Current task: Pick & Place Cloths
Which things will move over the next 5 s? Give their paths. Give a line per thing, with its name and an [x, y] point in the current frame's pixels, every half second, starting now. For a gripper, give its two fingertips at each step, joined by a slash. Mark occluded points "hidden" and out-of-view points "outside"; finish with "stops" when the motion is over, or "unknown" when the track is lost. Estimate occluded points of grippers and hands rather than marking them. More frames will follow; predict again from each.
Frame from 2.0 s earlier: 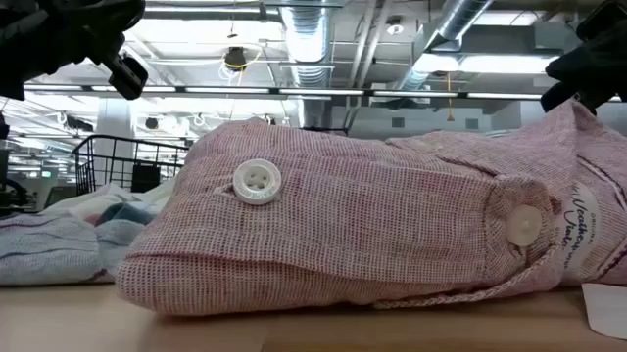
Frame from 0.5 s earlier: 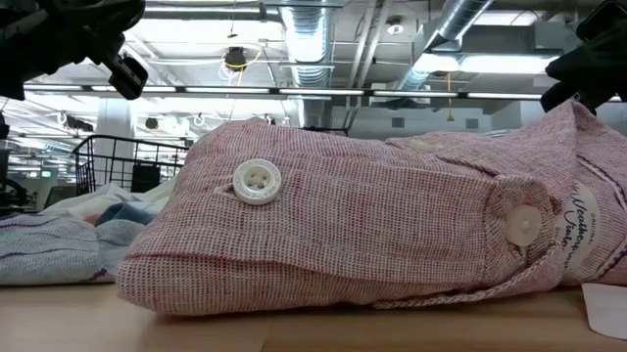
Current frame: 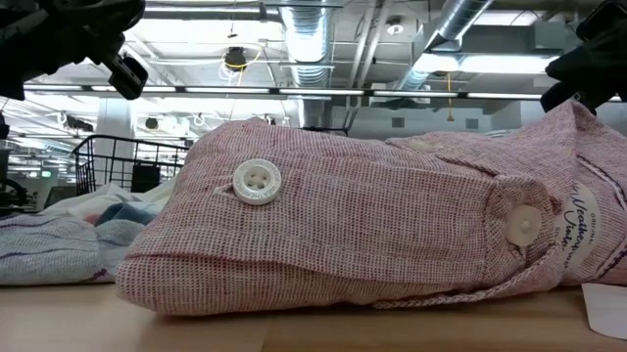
robot's left gripper: [142, 4]/[142, 4] [142, 4]/[142, 4] outside outside stops
robot's right gripper: [547, 70]/[547, 70] [547, 70]/[547, 70] [547, 76]/[547, 76] [544, 53]/[544, 53] outside outside outside outside outside outside [384, 40]/[372, 71]

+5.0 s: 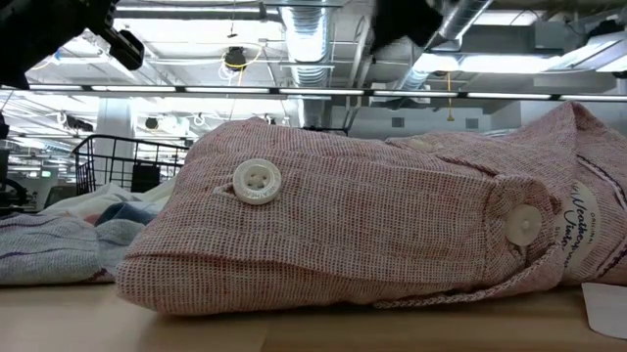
robot's right gripper: [377, 23]/[368, 57] [379, 90]/[364, 116] [382, 97]/[369, 122] [379, 106]/[378, 131] [436, 153]/[470, 154] [408, 169]/[463, 169] [405, 190]/[460, 186] [417, 239]/[474, 229] [449, 248]/[473, 244] [445, 211]/[452, 211] [408, 112]/[414, 115]

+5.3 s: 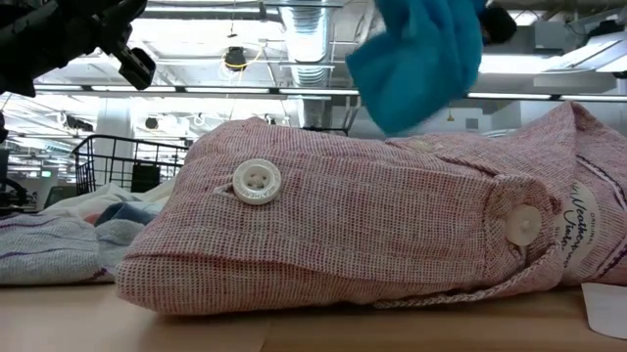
blue cloth: [419, 59] [440, 81] [460, 103] [468, 140] hidden hidden hidden hidden hidden hidden hidden
robot's right gripper: [398, 43]/[402, 48] [419, 51]/[423, 53] [447, 95]/[450, 95] [455, 139]/[457, 139] [463, 170]/[465, 170] [467, 180]/[470, 180] [456, 177]/[472, 178] [405, 87]/[419, 96] [358, 49]/[364, 65] [316, 105]/[314, 108] [321, 156]/[312, 150]

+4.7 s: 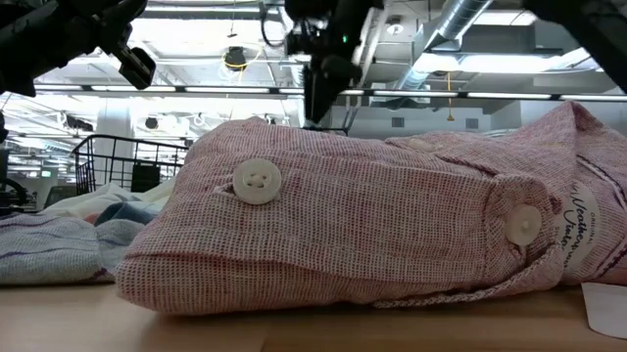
robot's right gripper: [313, 122]/[306, 119] [326, 184]/[315, 177] [326, 211]/[315, 205] [310, 207]/[306, 202] [317, 201]/[317, 201] [312, 170]/[312, 170] [293, 162]/[296, 161] [328, 195]/[334, 193] [339, 229]/[345, 226] [340, 229]/[341, 229] [325, 181]/[326, 182]

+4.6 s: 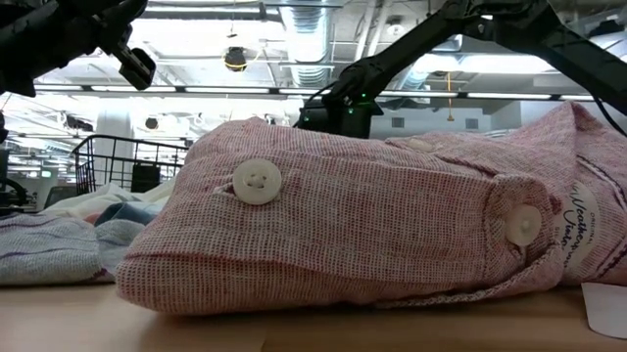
teal green cloth: hidden hidden [364, 133] [411, 109] [444, 102] [456, 122] [468, 141] [460, 146] stops
robot's right gripper: [339, 228]/[340, 228] [325, 172]/[327, 173] [357, 112]/[359, 112] [422, 77]/[424, 77] [446, 80]/[448, 80] [498, 117]/[500, 116] [474, 152]/[476, 152] [463, 181]/[466, 180] [435, 136]/[460, 139] [442, 117]/[451, 118] [421, 136]/[421, 136]

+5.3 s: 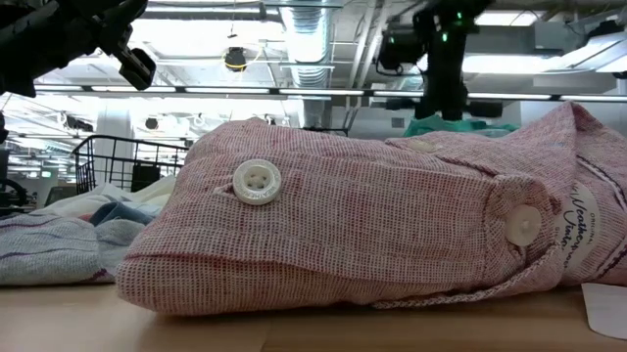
teal green cloth: [457, 151] hidden hidden [470, 158] hidden hidden hidden hidden hidden hidden hidden
robot's right gripper: [431, 157]/[431, 157] [445, 211]/[445, 211] [478, 228]/[478, 228] [444, 169]/[461, 175] [411, 126]/[422, 125] [406, 174]/[413, 171] [425, 149]/[425, 149] [474, 155]/[475, 155] [463, 181]/[463, 181] [475, 214]/[476, 214] [464, 187]/[483, 189]

